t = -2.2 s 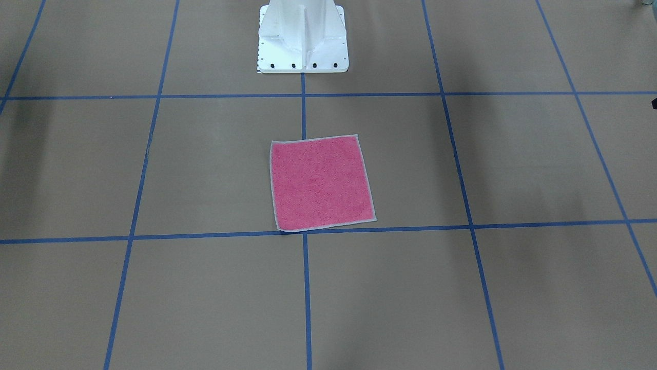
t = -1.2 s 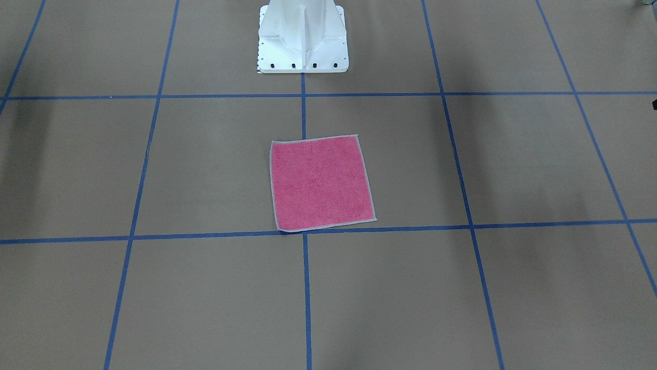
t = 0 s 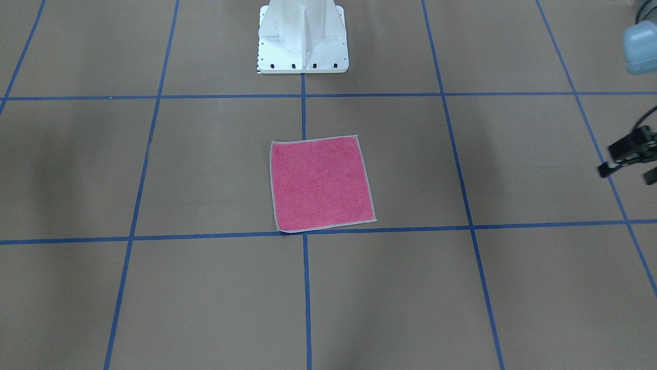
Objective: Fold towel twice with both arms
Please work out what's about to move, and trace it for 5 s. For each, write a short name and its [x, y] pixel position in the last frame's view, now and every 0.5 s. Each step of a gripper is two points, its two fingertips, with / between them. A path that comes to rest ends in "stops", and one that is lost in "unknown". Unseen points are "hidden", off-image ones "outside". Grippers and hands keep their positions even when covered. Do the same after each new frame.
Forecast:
robot's left gripper: [572, 183]/[532, 176] [446, 169]/[409, 165] [388, 164]/[354, 165] [364, 151]/[333, 152] [359, 145]/[330, 146] [362, 146]/[336, 147] [360, 142]/[335, 143] [357, 141]/[335, 142] [355, 141]/[336, 141] [353, 140]/[337, 141] [346, 140]/[342, 140]
robot's right gripper: outside [30, 194]/outside [98, 180]/[60, 187] [154, 180]/[120, 184] [165, 176]/[131, 180] stops

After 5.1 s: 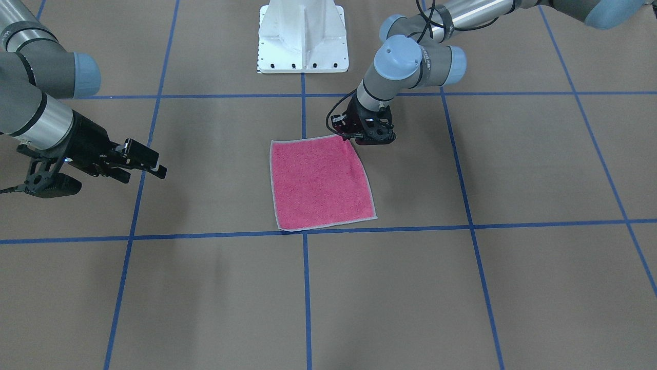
pink and grey towel: [321, 183] [320, 182] [320, 182] [320, 182] [320, 182] [320, 182] [320, 182] [320, 181] [312, 174] stops
robot's left gripper: [344, 139]/[342, 139] [339, 137]/[338, 137] [337, 136]/[337, 136] [337, 136]/[337, 137] [337, 136]/[337, 136] [338, 136]/[337, 136] [337, 135]/[336, 135] [336, 135]/[336, 135] [331, 132]/[331, 132] [336, 137]/[335, 137] [339, 148]/[338, 148]
robot's right gripper: [166, 176]/[132, 180] [176, 170]/[143, 175] [233, 158]/[201, 159] [270, 151]/[240, 151] [284, 151]/[255, 152] [286, 149]/[263, 150] [283, 148]/[268, 149] [276, 148]/[276, 148] [271, 134]/[271, 134] [268, 130]/[268, 130] [264, 140]/[264, 140]

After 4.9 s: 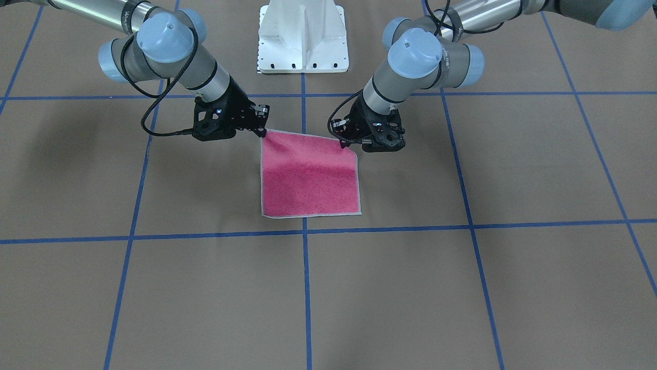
pink and grey towel: [310, 176] [310, 181] [311, 187] [311, 192] stops
robot's left gripper: [341, 146]/[341, 146] [333, 155]/[332, 155] [339, 164]/[338, 164] [343, 170]/[342, 170] [338, 173]/[337, 173] [340, 179]/[339, 179] [344, 184]/[343, 184] [346, 186]/[345, 186] [346, 186]/[345, 186] [342, 185]/[342, 185] [347, 184]/[336, 185]
robot's right gripper: [265, 136]/[265, 136] [264, 158]/[263, 158] [264, 175]/[264, 175] [268, 183]/[268, 183] [266, 186]/[265, 186] [266, 187]/[265, 187] [263, 189]/[263, 189] [259, 192]/[259, 192] [262, 192]/[262, 192] [265, 191]/[265, 191] [272, 193]/[254, 192]

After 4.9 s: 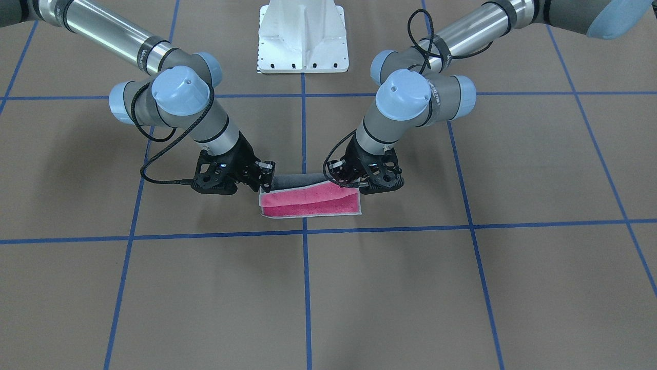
pink and grey towel: [310, 195] [310, 198] [310, 198] [310, 198] [310, 198] [310, 198] [310, 198] [302, 200] [293, 201] [297, 189] [303, 175]
robot's left gripper: [343, 185]/[340, 185] [358, 182]/[327, 186] [361, 185]/[327, 189] [378, 197]/[343, 202] [385, 199]/[350, 204] [387, 200]/[352, 205] [387, 200]/[352, 205] [388, 200]/[353, 205] [389, 201]/[354, 207] stops
robot's right gripper: [269, 192]/[260, 191] [275, 195]/[242, 192] [274, 194]/[241, 192] [272, 190]/[242, 183] [274, 188]/[248, 175] [276, 187]/[251, 175] [269, 188]/[260, 183] [258, 190]/[257, 190] [239, 196]/[238, 196] [238, 181]/[238, 181] [281, 137]/[281, 137]

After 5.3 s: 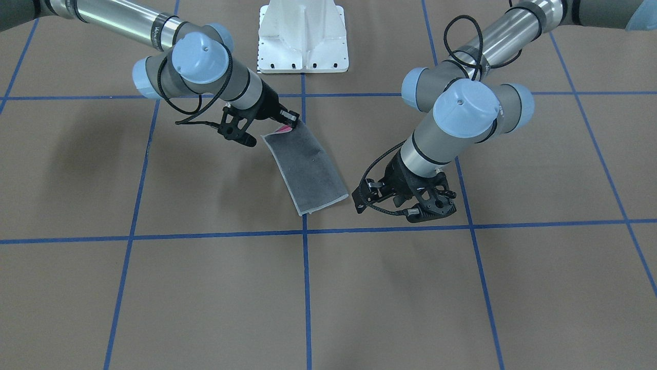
pink and grey towel: [306, 168] [313, 164] [320, 161] stops
robot's left gripper: [394, 206]/[359, 211] [399, 208]/[364, 213] [401, 209]/[366, 214] [401, 207]/[367, 213] [391, 181]/[360, 189] [357, 138]/[328, 145] [346, 123]/[316, 126] [350, 121]/[320, 125] stops
robot's right gripper: [304, 121]/[304, 121] [328, 119]/[328, 119] [338, 123]/[327, 118] [340, 119]/[312, 110] [278, 156]/[252, 144] [204, 194]/[176, 183] [162, 213]/[126, 215] [144, 219]/[106, 224] [141, 223]/[103, 227] stops

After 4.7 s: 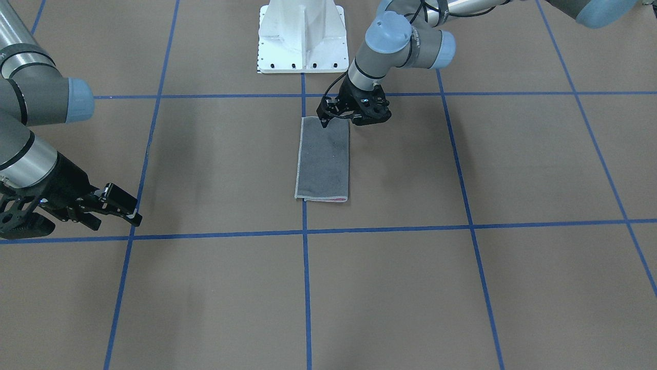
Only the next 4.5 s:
robot's left gripper: [349, 122]/[322, 126] [349, 124]/[323, 127] [347, 125]/[325, 128] [346, 125]/[326, 128] [346, 125]/[327, 128] [345, 125]/[329, 127] [339, 126]/[334, 126] [333, 123]/[333, 123] [323, 121]/[322, 121] [323, 136]/[322, 136]

